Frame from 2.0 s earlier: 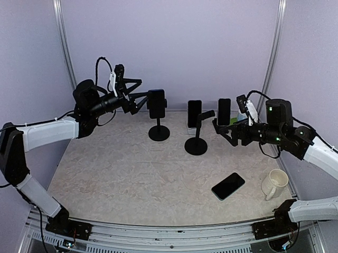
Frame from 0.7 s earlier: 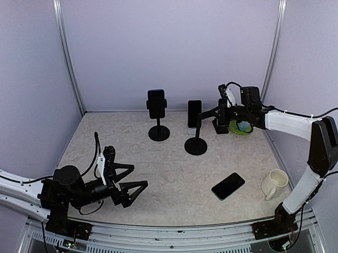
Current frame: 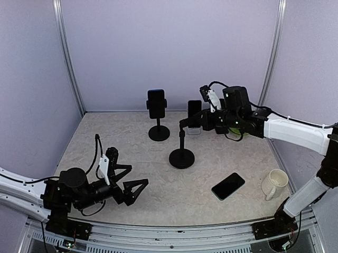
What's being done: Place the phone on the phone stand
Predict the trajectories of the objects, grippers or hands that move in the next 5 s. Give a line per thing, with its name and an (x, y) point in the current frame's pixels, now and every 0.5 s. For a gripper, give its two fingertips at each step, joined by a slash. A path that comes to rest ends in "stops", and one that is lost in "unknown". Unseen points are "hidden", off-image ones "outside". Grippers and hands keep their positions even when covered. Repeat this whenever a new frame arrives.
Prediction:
black round-base clamp phone stand: (183, 148) (168, 155) (160, 160) stops
left gripper: (132, 167)/(148, 181) (124, 164)/(139, 175) (120, 168)/(135, 178) (118, 169)/(134, 179) (121, 171)/(139, 181) (153, 179)/(172, 189) (196, 188)/(213, 195) (209, 186)/(222, 193) (218, 185)/(229, 192) (219, 185)/(231, 194) (219, 187)/(233, 197)
right gripper: (189, 123)/(190, 119) (171, 133)/(172, 128) (159, 141)/(160, 137) (155, 144)/(156, 137) (163, 143)/(164, 133) (194, 134)/(197, 130) (219, 132)/(222, 129) (223, 135)/(227, 132) (227, 137)/(231, 133) (230, 136)/(233, 133) (231, 136)/(234, 133)

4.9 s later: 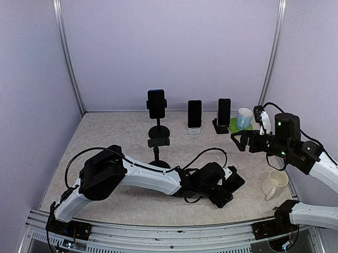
black phone with teal edge: (228, 186) (228, 186) (228, 186) (221, 190) (214, 193) (207, 197) stops
left gripper: (219, 187)/(233, 197) (219, 187)/(233, 196) (219, 186)/(231, 195) (212, 189)/(224, 198) (205, 193)/(216, 203) (197, 197)/(208, 207) (201, 193)/(214, 202) stops
right gripper: (231, 136)/(234, 133) (232, 135)/(235, 132) (232, 135)/(236, 132) (232, 137)/(235, 134) (231, 138)/(234, 136) (230, 140)/(232, 137) stops

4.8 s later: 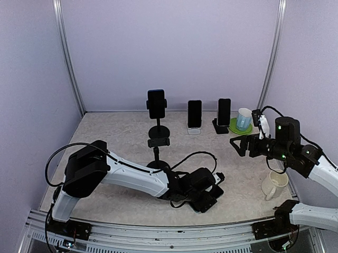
black phone with teal edge: (206, 198) (204, 197) (202, 196) (207, 185) (210, 180) (213, 177) (213, 176) (213, 175) (213, 175) (212, 175) (215, 171)
left gripper: (204, 193)/(217, 202) (202, 192)/(214, 201) (200, 191)/(211, 200) (203, 182)/(213, 190) (205, 178)/(216, 187) (208, 176)/(219, 183) (209, 174)/(221, 182) (210, 173)/(221, 181) (209, 173)/(221, 181) (209, 173)/(221, 181) (208, 169)/(223, 179)
right gripper: (230, 140)/(232, 138) (228, 145)/(231, 143) (227, 150)/(229, 147) (224, 156)/(226, 153) (222, 159)/(224, 156) (220, 161)/(221, 158) (215, 166)/(216, 162) (211, 169)/(212, 165) (210, 168)/(211, 165) (210, 168)/(211, 164) (213, 162)/(214, 158)

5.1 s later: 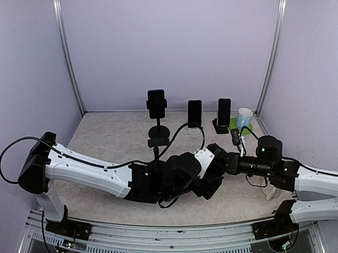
black phone with teal edge: (215, 170) (218, 157) (215, 148) (208, 144) (205, 143) (199, 139) (194, 138) (184, 136) (172, 132) (167, 131) (164, 133)
left gripper: (208, 168)/(223, 178) (189, 159)/(211, 164) (162, 145)/(181, 148) (150, 140)/(155, 147) (151, 140)/(153, 144) (153, 142)/(155, 147) (153, 142)/(155, 146) (153, 142)/(154, 145) (153, 140)/(154, 143) (152, 138)/(153, 142) (152, 137)/(152, 141)
right gripper: (214, 160)/(215, 157) (215, 148)/(217, 146) (209, 142)/(211, 139) (202, 137)/(204, 135) (199, 137)/(201, 134) (194, 133)/(196, 131) (188, 132)/(190, 129) (179, 130)/(180, 127) (167, 125)/(169, 123) (161, 125)/(163, 122) (158, 127)/(160, 124)

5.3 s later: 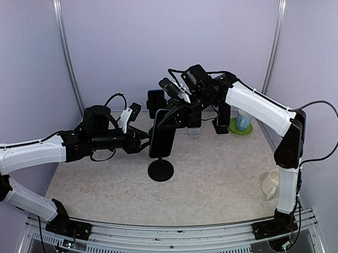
black phone with teal edge: (163, 133) (168, 128) (170, 128) (170, 129) (170, 129) (170, 129) (169, 132) (164, 140) (161, 145) (161, 149) (163, 154)
black round-base clamp phone stand: (161, 161) (161, 161) (161, 161) (161, 161) (161, 161) (161, 161) (161, 161) (162, 165) (164, 168) stops
left gripper: (151, 136)/(152, 141) (153, 140)/(153, 144) (154, 143)/(154, 147) (154, 143)/(155, 146) (154, 141)/(155, 144) (154, 141)/(155, 144) (155, 141)/(155, 145) (154, 143)/(154, 148) stops
right gripper: (157, 128)/(159, 125) (164, 122)/(166, 119) (166, 122)/(168, 119) (165, 123)/(167, 120) (165, 123)/(167, 120) (165, 123)/(167, 121) (164, 126)/(166, 124) (157, 135)/(160, 132) (153, 140)/(156, 138) (154, 145)/(156, 142) (155, 150)/(158, 148)

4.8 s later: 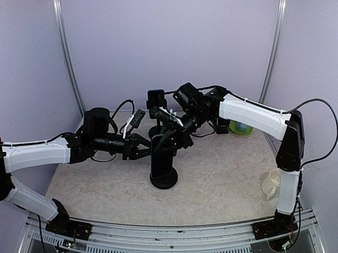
right gripper: (154, 152)/(157, 150) (156, 147)/(159, 144) (158, 147)/(160, 144) (159, 148)/(161, 145) (159, 151)/(162, 149) (160, 152)/(162, 150) (160, 151)/(162, 148) (160, 148)/(163, 145) stops

